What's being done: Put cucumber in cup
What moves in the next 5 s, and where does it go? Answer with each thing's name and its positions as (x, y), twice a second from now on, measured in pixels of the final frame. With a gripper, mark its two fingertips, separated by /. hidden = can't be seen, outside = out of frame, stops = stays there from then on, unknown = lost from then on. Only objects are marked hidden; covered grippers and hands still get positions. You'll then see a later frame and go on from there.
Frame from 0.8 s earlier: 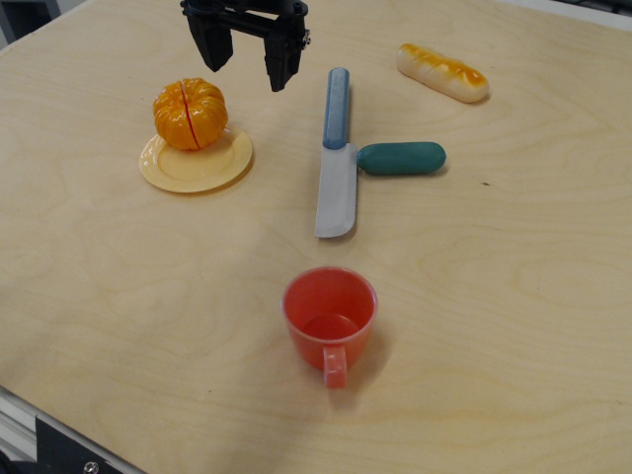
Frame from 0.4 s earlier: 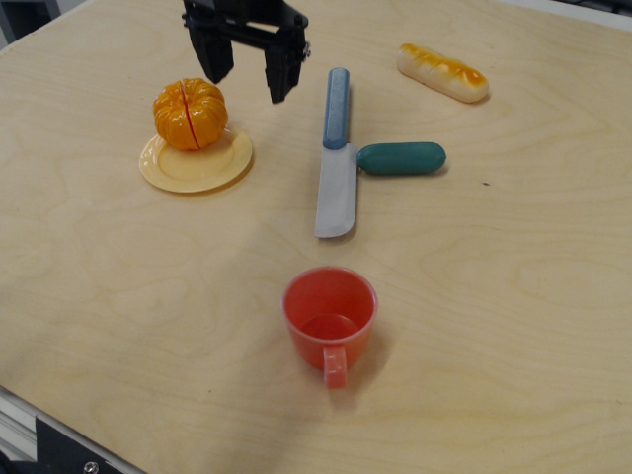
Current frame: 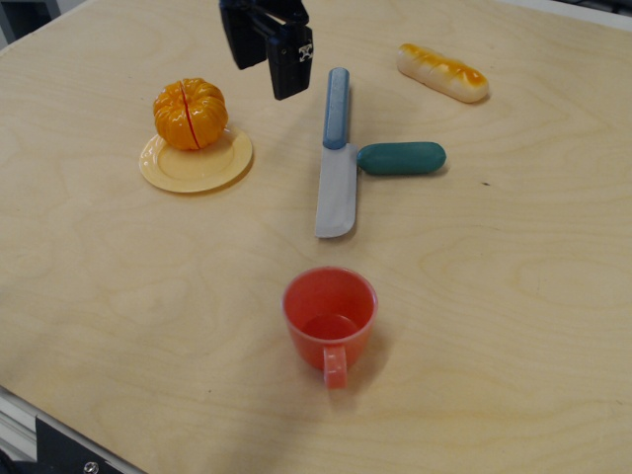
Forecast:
green toy cucumber: (402, 158) (402, 158) (402, 158) (402, 158) (402, 158) (401, 159) (397, 164) (384, 146) (365, 194) (355, 254) (348, 275)
black robot gripper: (249, 67)/(288, 97) (330, 82)/(352, 114) (411, 97)/(415, 130) (421, 129)/(433, 167) (418, 144)/(433, 182) (409, 146)/(421, 180) (408, 158)/(415, 183) (399, 142)/(404, 167) (383, 191)/(388, 218) (370, 244)/(378, 277) (364, 231)/(372, 278)

